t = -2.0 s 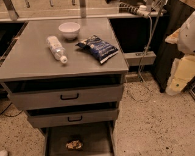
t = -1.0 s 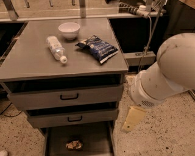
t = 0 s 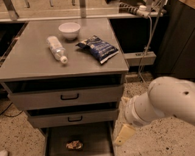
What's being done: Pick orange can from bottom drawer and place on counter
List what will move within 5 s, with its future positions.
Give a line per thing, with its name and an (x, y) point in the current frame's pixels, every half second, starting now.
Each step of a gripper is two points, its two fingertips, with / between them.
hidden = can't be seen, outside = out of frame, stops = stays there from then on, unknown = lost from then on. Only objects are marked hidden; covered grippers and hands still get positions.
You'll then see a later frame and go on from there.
robot gripper: (122, 98)/(116, 144) (117, 104)/(110, 146) (112, 110)/(104, 149) (105, 115)/(96, 149) (102, 118)/(93, 151) (101, 122)/(92, 154) (99, 128)/(90, 155) (96, 129)/(88, 155) (90, 130)/(84, 155) (89, 130)/(82, 155) (85, 131)/(78, 155)

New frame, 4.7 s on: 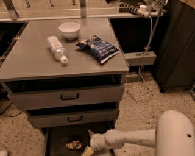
crushed orange can: (74, 145) (74, 145) (74, 145) (74, 145) (74, 145) (74, 145) (73, 146) (73, 146) (73, 146) (76, 144) (79, 141)
robot gripper: (88, 130)/(82, 155) (84, 131)/(78, 155) (81, 133)/(76, 155) (78, 133)/(74, 155) (77, 134)/(72, 155) (74, 137)/(71, 154) (72, 141)/(70, 151) (72, 141)/(71, 151) (73, 140)/(71, 151) (76, 138)/(73, 149) (80, 135)/(75, 147)

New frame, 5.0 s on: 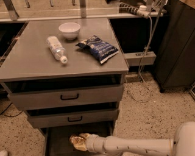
crushed orange can: (79, 141) (77, 146) (76, 148) (76, 149) (74, 150) (74, 149) (70, 145) (66, 140) (61, 134) (57, 124) (53, 114)
robot gripper: (80, 135)/(75, 147) (78, 140)/(73, 152) (77, 141)/(72, 154) (77, 142)/(71, 155) (75, 143)/(70, 155) (75, 142)/(69, 155) (71, 137)/(64, 153) (67, 132)/(59, 149) (62, 126)/(55, 144) (58, 116)/(50, 133) (53, 105)/(46, 123)

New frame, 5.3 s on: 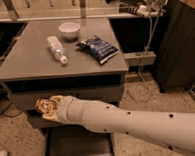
crushed orange can: (50, 107) (43, 92) (35, 77) (30, 67) (30, 66) (26, 54) (27, 44) (27, 45) (25, 51) (23, 56) (22, 56)
robot gripper: (50, 98)/(43, 116) (43, 83)/(36, 102) (36, 68)/(29, 87) (30, 57)/(24, 77) (29, 57)/(23, 76) (26, 45)/(21, 63) (25, 34)/(21, 51) (24, 36)/(21, 50) (23, 42)/(19, 55) (21, 47)/(18, 59) (19, 48)/(16, 60)

